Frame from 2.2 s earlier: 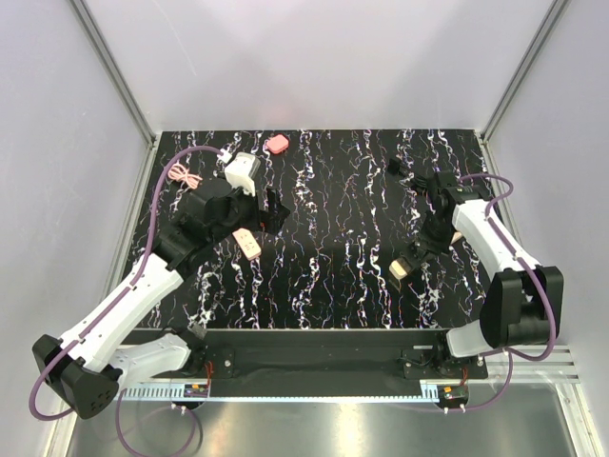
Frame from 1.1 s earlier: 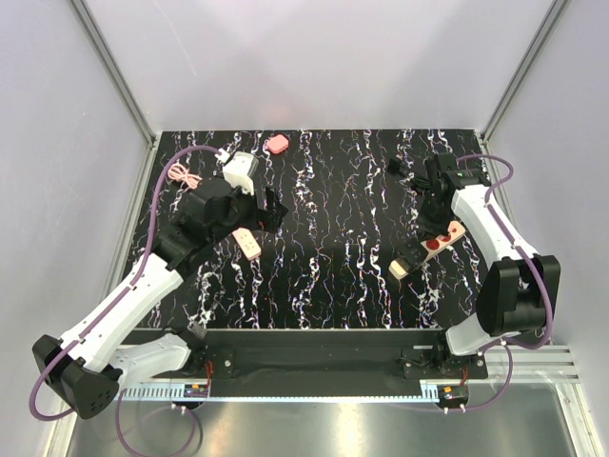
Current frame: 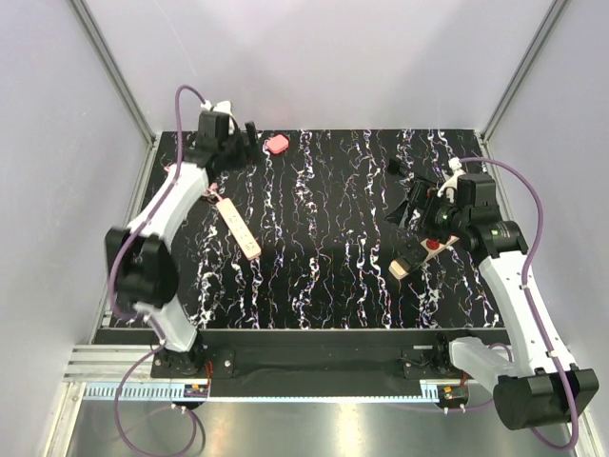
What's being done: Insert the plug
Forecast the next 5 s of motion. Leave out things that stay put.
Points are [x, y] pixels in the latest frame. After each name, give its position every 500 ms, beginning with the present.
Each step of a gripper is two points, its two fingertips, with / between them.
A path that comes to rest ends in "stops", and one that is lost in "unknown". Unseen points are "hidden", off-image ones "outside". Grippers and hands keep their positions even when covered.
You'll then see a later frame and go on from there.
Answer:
pink plug adapter: [277, 144] [277, 144] [277, 144] [284, 144] [300, 145] [303, 145] [303, 145] [303, 145] [314, 147] [328, 150] [341, 153]
robot's left gripper: [236, 163]/[264, 156] [247, 148]/[265, 136] [259, 141]/[272, 126] [272, 140]/[280, 128] [296, 152]/[307, 145] [300, 151]/[302, 149] [288, 121]/[288, 121] [283, 137]/[283, 137] [297, 142]/[297, 142] [342, 171]/[342, 171] [299, 144]/[310, 143]
robot's right gripper: [386, 219]/[412, 229] [385, 214]/[409, 222] [383, 214]/[407, 222] [382, 213]/[406, 221] [384, 219]/[406, 224] [386, 231]/[406, 236] [384, 227]/[405, 234] [383, 222]/[405, 229] [384, 226]/[405, 232] [385, 222]/[409, 231] [378, 154]/[395, 163]

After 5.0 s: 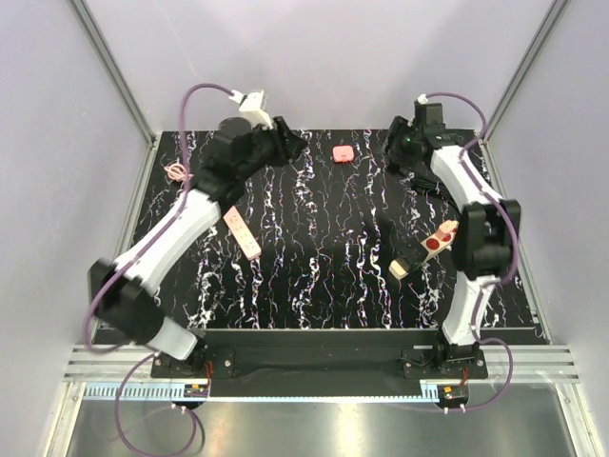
pink plug adapter: [343, 153] [343, 153] [341, 153] [333, 155] [329, 158] [329, 158] [329, 158] [327, 159] [294, 184] [272, 202] [270, 205]
robot's left gripper: [295, 143]/[307, 143] [283, 194]/[300, 201] [267, 184]/[286, 191] [256, 179]/[274, 183] [247, 175]/[267, 178] [242, 174]/[262, 177] [239, 173]/[259, 175] [236, 172]/[256, 174] [228, 168]/[248, 169] [238, 179]/[259, 180] [257, 178]/[274, 189]
robot's right gripper: [377, 151]/[393, 159] [362, 150]/[370, 155] [353, 146]/[361, 151] [345, 154]/[345, 155] [334, 176]/[335, 176] [342, 183]/[344, 183] [359, 142]/[359, 142] [341, 149]/[341, 149] [303, 175]/[303, 175] [294, 211]/[296, 211] [304, 206]/[317, 207]

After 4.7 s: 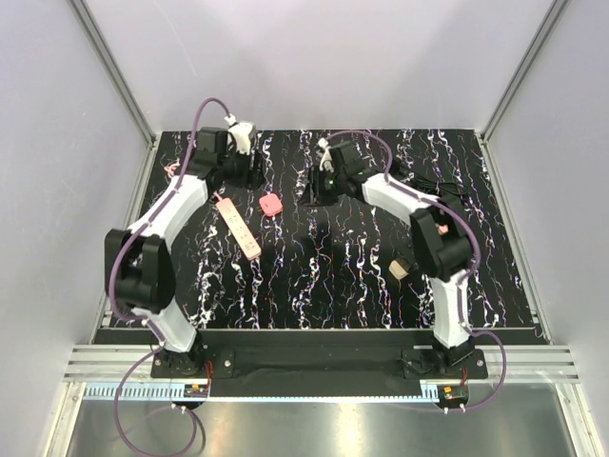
pink plug adapter: [270, 205] [270, 205] [270, 205] [270, 205] [270, 206] [275, 201] [302, 181] [317, 168] [318, 166] [319, 192] [319, 234]
robot's left gripper: [246, 175]/[265, 180] [265, 177]/[280, 191] [269, 187]/[283, 204] [272, 191]/[285, 211] [271, 193]/[282, 211] [277, 188]/[289, 198] [301, 156]/[309, 150] [314, 159]/[319, 149] [311, 166]/[316, 154] [302, 175]/[310, 176] [301, 214]/[300, 242]
robot's right gripper: [300, 205]/[308, 206] [311, 217]/[327, 219] [317, 209]/[338, 209] [322, 211]/[345, 211] [326, 210]/[350, 210] [328, 215]/[353, 215] [318, 198]/[344, 184] [304, 182]/[332, 167] [313, 171]/[316, 169] [313, 193]/[318, 189] [313, 255]/[315, 251]

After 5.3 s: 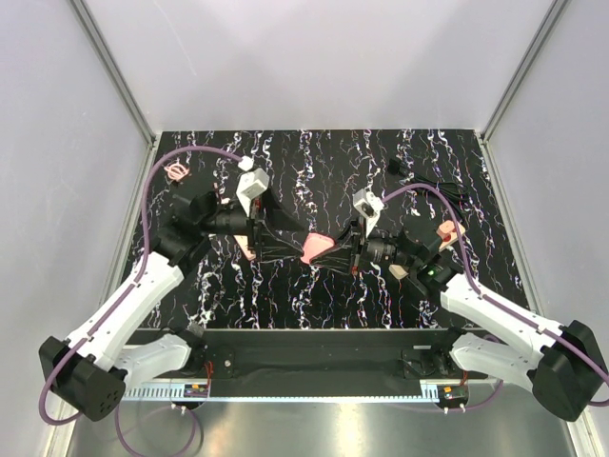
pink plug adapter: [317, 248] [312, 250] [310, 247] [306, 232] [305, 232] [304, 228] [301, 227] [300, 228] [299, 229] [294, 226] [269, 213]
robot's left gripper: [305, 230]/[304, 252] [311, 241]/[311, 247] [305, 231]/[306, 233] [300, 221]/[300, 224] [299, 221]/[299, 224] [299, 222]/[299, 235] [306, 226]/[307, 232] [307, 223]/[309, 229] [308, 224]/[309, 228] [307, 219]/[309, 220] [271, 207]/[274, 206]
robot's right gripper: [312, 261]/[313, 256] [307, 265]/[308, 261] [311, 269]/[315, 250] [314, 257]/[315, 246] [312, 248]/[313, 245] [312, 245]/[312, 242] [308, 243]/[309, 241] [307, 245]/[307, 242] [306, 246]/[306, 243] [305, 251]/[307, 241] [332, 253]/[342, 236]

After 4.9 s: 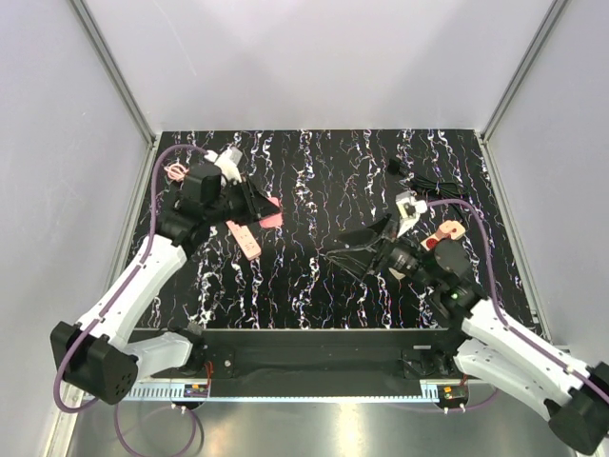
pink plug adapter: [270, 213] [261, 211] [252, 208] [244, 206] [241, 214] [226, 225] [236, 227] stops
robot's left gripper: [275, 209]/[278, 208] [273, 204]/[276, 204] [263, 217]/[267, 215] [243, 205]/[247, 203] [246, 211]/[250, 212] [233, 222]/[236, 225] [244, 226]/[246, 229] [246, 231]/[248, 234] stops
robot's right gripper: [329, 254]/[337, 237] [335, 249]/[350, 236] [337, 249]/[352, 237] [341, 249]/[358, 238] [342, 250]/[361, 240] [343, 251]/[363, 241] [342, 250]/[362, 241] [345, 249]/[366, 239] [346, 249]/[368, 240] [347, 249]/[369, 240] [351, 248]/[374, 239]

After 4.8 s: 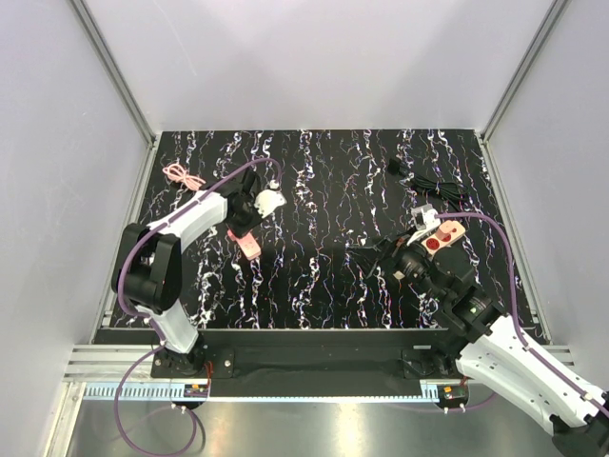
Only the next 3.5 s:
robot's left gripper: [244, 231]/[246, 235] [245, 231]/[247, 234] [246, 231]/[248, 234] [247, 233]/[249, 236] [242, 223]/[258, 245] [262, 179]/[282, 205] [291, 184]/[313, 207] [284, 190]/[306, 214]
robot's right gripper: [348, 248]/[371, 239] [352, 249]/[376, 240] [355, 247]/[379, 239] [359, 248]/[384, 240] [358, 248]/[384, 240] [354, 244]/[380, 240] [372, 231]/[400, 231] [388, 224]/[418, 228]

